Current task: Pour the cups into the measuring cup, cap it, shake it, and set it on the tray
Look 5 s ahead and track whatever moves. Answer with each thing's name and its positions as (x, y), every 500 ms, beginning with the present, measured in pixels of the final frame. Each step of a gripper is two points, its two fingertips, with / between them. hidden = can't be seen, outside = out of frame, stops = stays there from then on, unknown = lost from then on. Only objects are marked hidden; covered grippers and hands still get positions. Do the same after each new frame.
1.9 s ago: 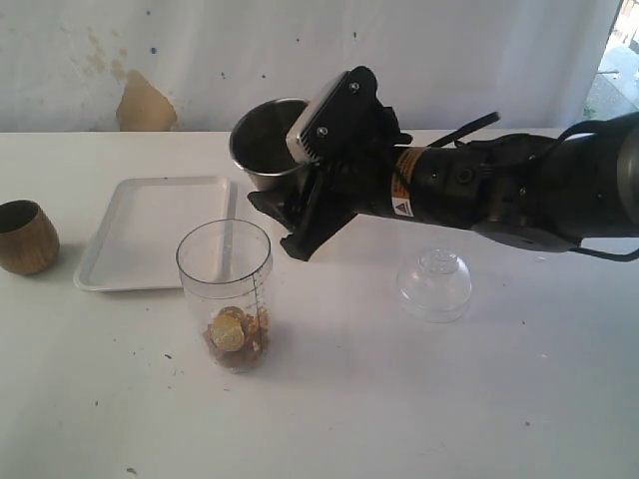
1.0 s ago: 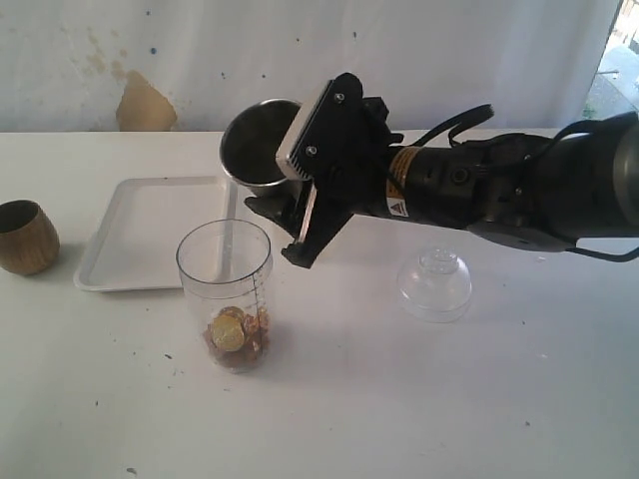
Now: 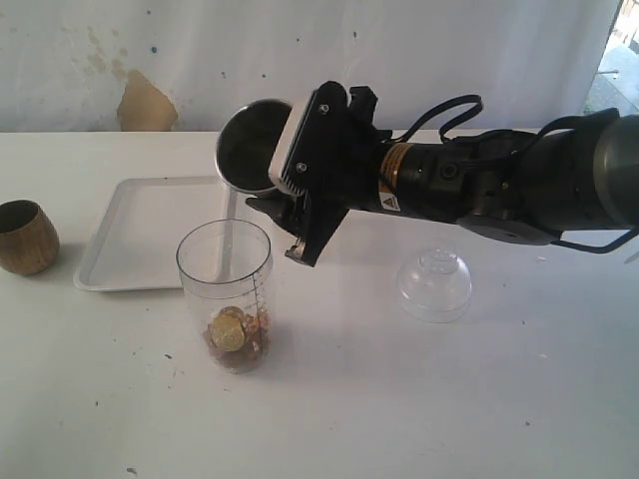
stainless steel cup: (271, 165) (268, 166) (267, 166) (266, 166) (265, 167) (264, 163) (264, 163) (267, 160) (278, 140) (276, 107) (204, 111)
robot's right gripper: (252, 198)/(280, 131) (255, 199)/(276, 128) (258, 200)/(274, 127) (260, 200)/(272, 126) (262, 200)/(269, 126) (263, 194)/(267, 117) (265, 194)/(266, 117) (266, 193)/(267, 117) (248, 172)/(292, 121) (241, 115)/(299, 83) (143, 99)/(212, 79)

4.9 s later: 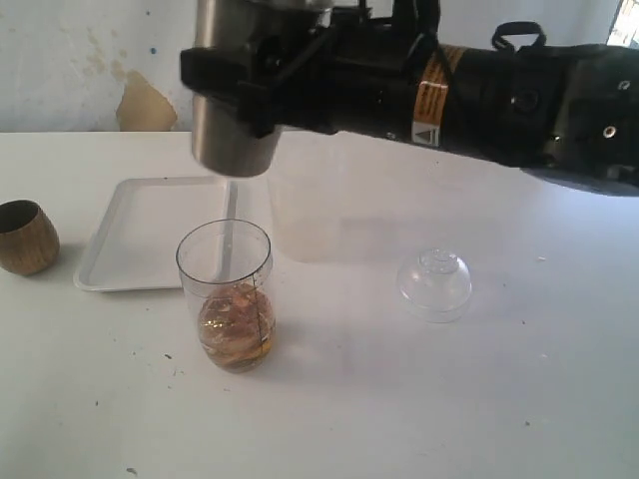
stainless steel cup: (242, 80) (56, 237) (18, 371) (28, 351) (30, 354) (30, 354) (35, 350) (36, 349) (37, 346) stops
robot's right gripper: (186, 65)/(252, 52) outside/(53, 197) outside/(33, 344) outside/(28, 322) outside/(34, 323) outside/(33, 323) outside/(40, 305) outside/(51, 298) outside/(62, 296) outside/(42, 258) outside/(22, 183)

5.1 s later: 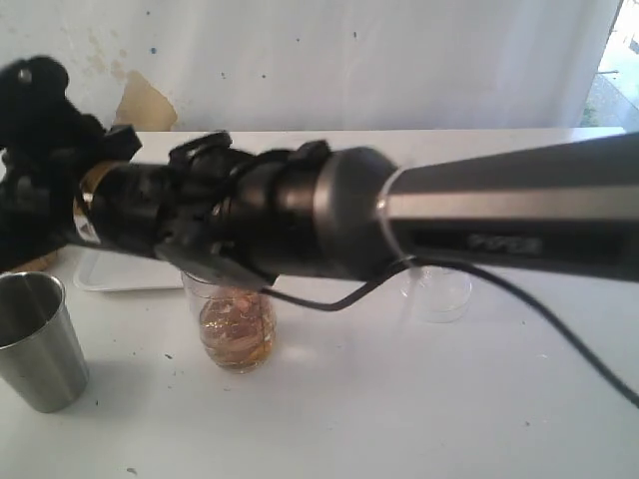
clear domed lid: (434, 285) (434, 285) (434, 285) (434, 285) (435, 285) (438, 283) (442, 271) (422, 224) (274, 200) (238, 220) (236, 232)
robot's right gripper: outside/(33, 151) (298, 156)/(381, 105) (431, 215)/(468, 207) (420, 247)/(461, 233) (418, 257)/(458, 245) (424, 260)/(465, 252) (423, 265)/(461, 256) (424, 203)/(466, 197) (255, 161)/(305, 159) (225, 208)/(274, 204) (224, 214)/(273, 209)

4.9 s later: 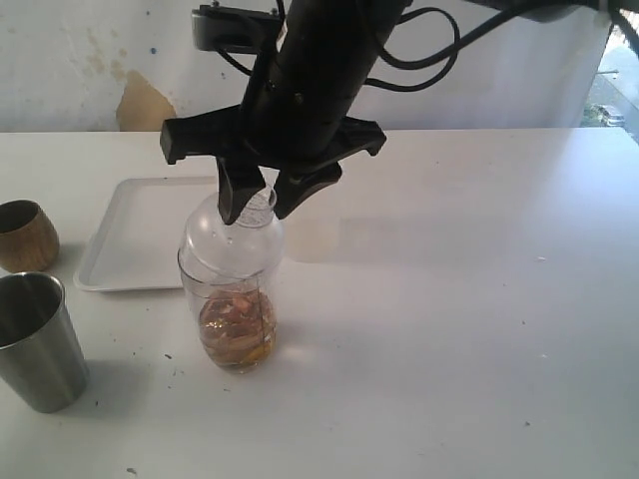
clear domed lid: (234, 237) (246, 212) (239, 208) (219, 221) (231, 176) (240, 214) (235, 227) (231, 241) (227, 234) stops
robot's right gripper: (225, 214)/(273, 209) (234, 199)/(282, 194) (225, 190)/(275, 187) (206, 201)/(256, 198) (217, 158)/(270, 155) (225, 199)/(276, 192) (233, 212)/(283, 204) (220, 223)/(269, 215) (210, 212)/(260, 206) (211, 212)/(262, 205) (204, 208)/(262, 199)

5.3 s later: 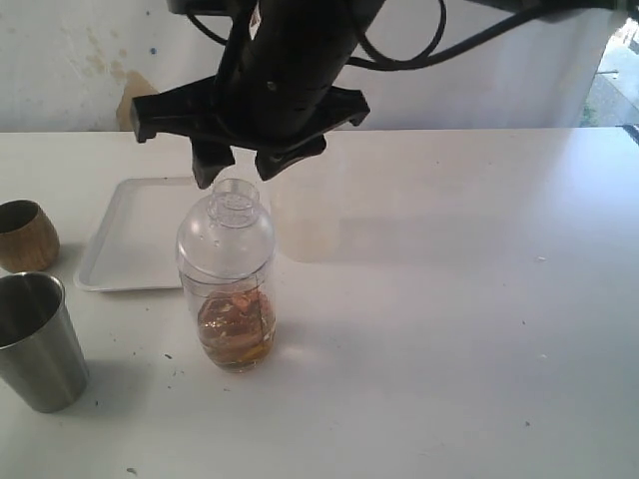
robot's right gripper: (200, 176)/(259, 169) (286, 188)/(286, 188) (261, 199)/(262, 199) (237, 182)/(237, 182) (196, 175)/(196, 175) (205, 206)/(205, 206) (198, 174)/(198, 174) (173, 93)/(173, 93) (96, 174)/(194, 122) (145, 293)/(243, 198) (190, 342)/(274, 266)

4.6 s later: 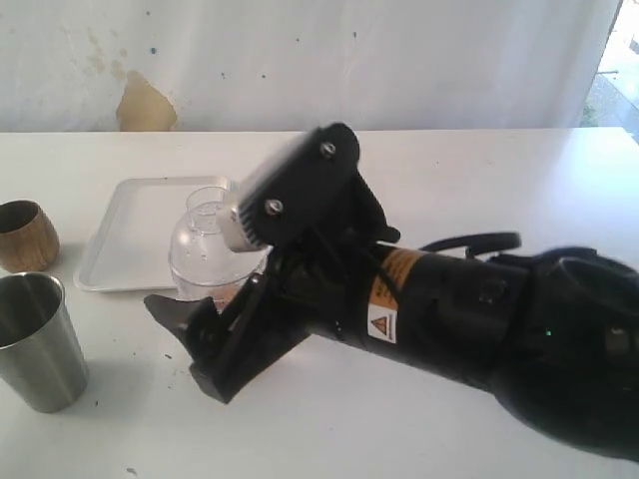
clear measuring cup: (225, 297) (225, 297) (225, 297) (227, 296) (228, 296) (244, 251) (270, 210) (291, 210) (317, 207) (336, 208) (318, 228)
clear domed lid: (217, 239) (217, 239) (217, 239) (218, 238) (219, 237) (240, 179) (268, 124) (287, 115) (311, 106) (326, 113) (299, 140)
robot's right gripper: (151, 300)/(248, 208) (189, 347)/(272, 272) (188, 315)/(269, 255) (179, 301)/(247, 254) (179, 301)/(248, 254) (179, 291)/(249, 244) (224, 210)/(300, 178) (260, 182)/(340, 157) (267, 189)/(348, 158) (309, 177)/(389, 142) (266, 209)/(336, 154)

